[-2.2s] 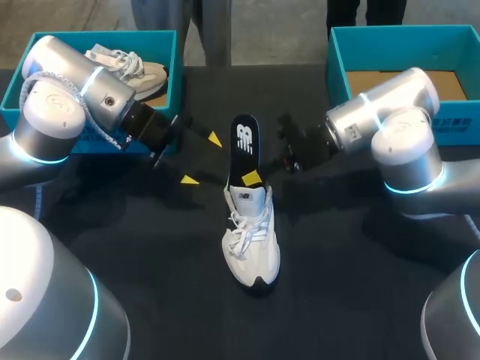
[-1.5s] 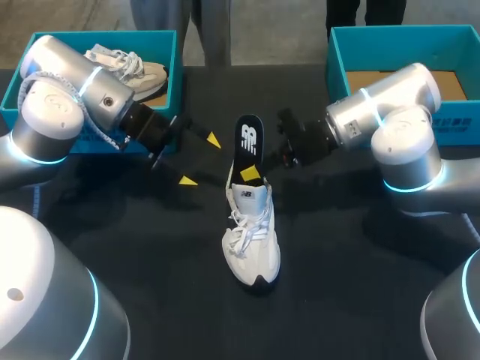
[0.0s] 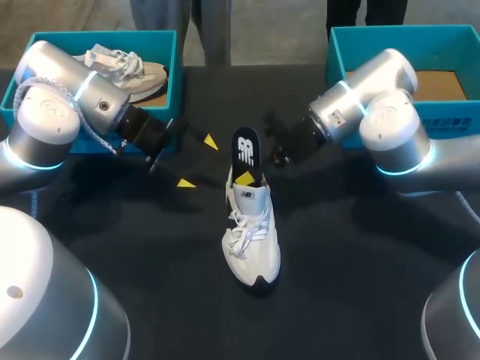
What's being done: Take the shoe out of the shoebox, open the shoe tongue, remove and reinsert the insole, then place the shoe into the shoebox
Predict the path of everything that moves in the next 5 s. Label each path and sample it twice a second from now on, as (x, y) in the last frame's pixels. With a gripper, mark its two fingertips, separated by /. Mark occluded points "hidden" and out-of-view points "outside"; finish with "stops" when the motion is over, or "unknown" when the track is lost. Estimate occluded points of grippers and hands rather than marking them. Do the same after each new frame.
black insole with white logo: (248, 191) (249, 191) (248, 200) (248, 203) (248, 205) (248, 209) (249, 217) stops
robot's right gripper: (238, 186)/(239, 184) (243, 176)/(243, 175) (242, 184)/(242, 184) (241, 192)/(241, 192) (244, 180)/(246, 178) (246, 184)/(246, 183) (246, 199)/(246, 198) (244, 182)/(246, 180) (242, 179)/(242, 179) (241, 188)/(242, 188) (236, 177)/(239, 173)

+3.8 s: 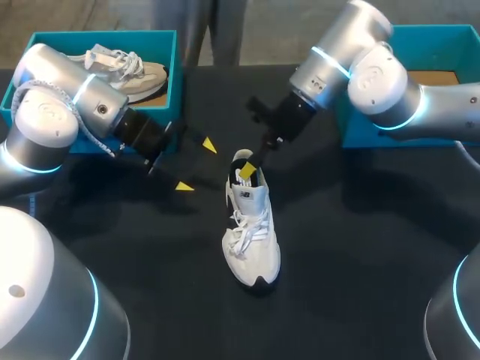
robot's right gripper: (243, 177)/(243, 177) (242, 187)/(242, 187) (236, 181)/(239, 179) (233, 168)/(237, 163) (232, 150)/(235, 145) (244, 139)/(244, 139) (252, 137)/(252, 137) (254, 139)/(254, 139) (251, 136)/(251, 136) (250, 154)/(250, 154) (247, 155)/(247, 155)

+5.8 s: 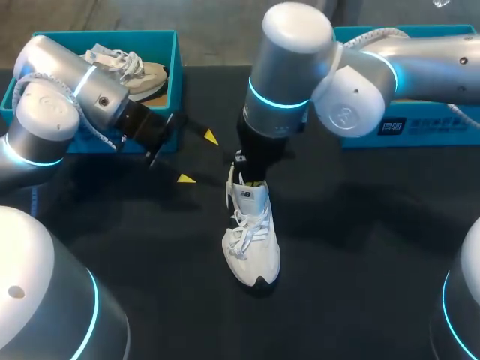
robot's left gripper: (215, 146)/(196, 179) (215, 146)/(195, 179) (192, 135)/(169, 167) (169, 132)/(142, 162) (146, 115)/(120, 148) (131, 111)/(107, 146) (121, 106)/(99, 142) (117, 104)/(96, 140) stops
robot's right gripper: (249, 187)/(249, 187) (248, 200)/(248, 200) (245, 189)/(245, 189) (246, 191)/(246, 191) (246, 186)/(246, 186) (247, 183)/(247, 183) (244, 190)/(244, 190) (249, 189)/(249, 189) (247, 197)/(250, 197) (232, 198)/(264, 195) (230, 199)/(269, 195)

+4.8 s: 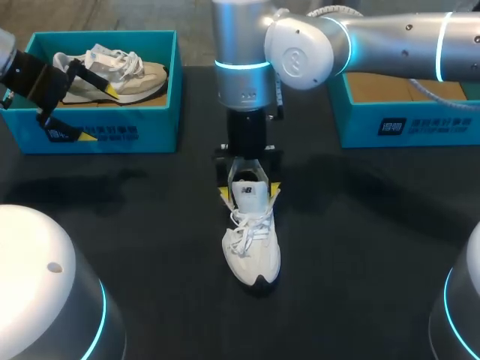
robot's right gripper: (229, 199)/(269, 195) (229, 200)/(269, 197) (228, 203)/(269, 200) (226, 207)/(270, 204) (240, 214)/(264, 213) (241, 202)/(257, 201) (240, 196)/(257, 194) (238, 193)/(256, 191) (218, 181)/(254, 167) (224, 184)/(254, 164) (230, 171)/(243, 143)

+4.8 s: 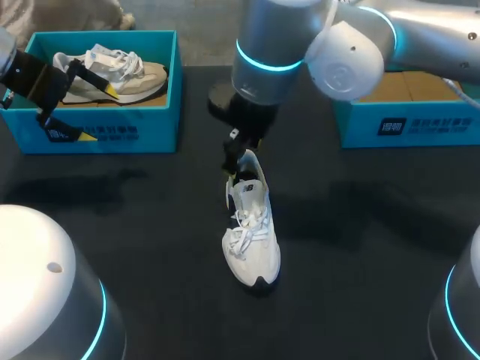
white sneaker: (251, 221) (251, 221) (251, 221) (251, 221) (252, 220) (255, 211) (257, 187) (258, 174) (274, 156) (315, 130) (339, 118)
robot's right gripper: (231, 176)/(252, 149) (230, 171)/(234, 140) (242, 171)/(242, 140) (248, 178)/(248, 147) (250, 173)/(250, 161) (248, 162)/(249, 158) (254, 132)/(255, 127) (250, 108)/(251, 103) (254, 104)/(255, 99) (296, 77)/(296, 72) (330, 65)/(330, 61)

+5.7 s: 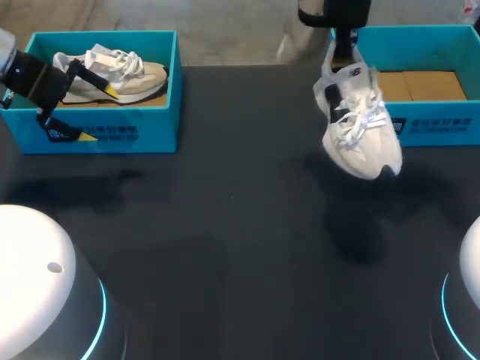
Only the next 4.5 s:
white sneaker: (358, 112) (385, 103) (411, 93) (439, 85) (469, 80) (466, 74) (454, 67) (436, 56) (434, 49) (432, 37)
robot's right gripper: (342, 61)/(342, 57) (393, 46)/(393, 42) (416, 43)/(416, 39) (415, 42)/(415, 38) (454, 39)/(454, 35) (478, 35)/outside outside outside outside outside

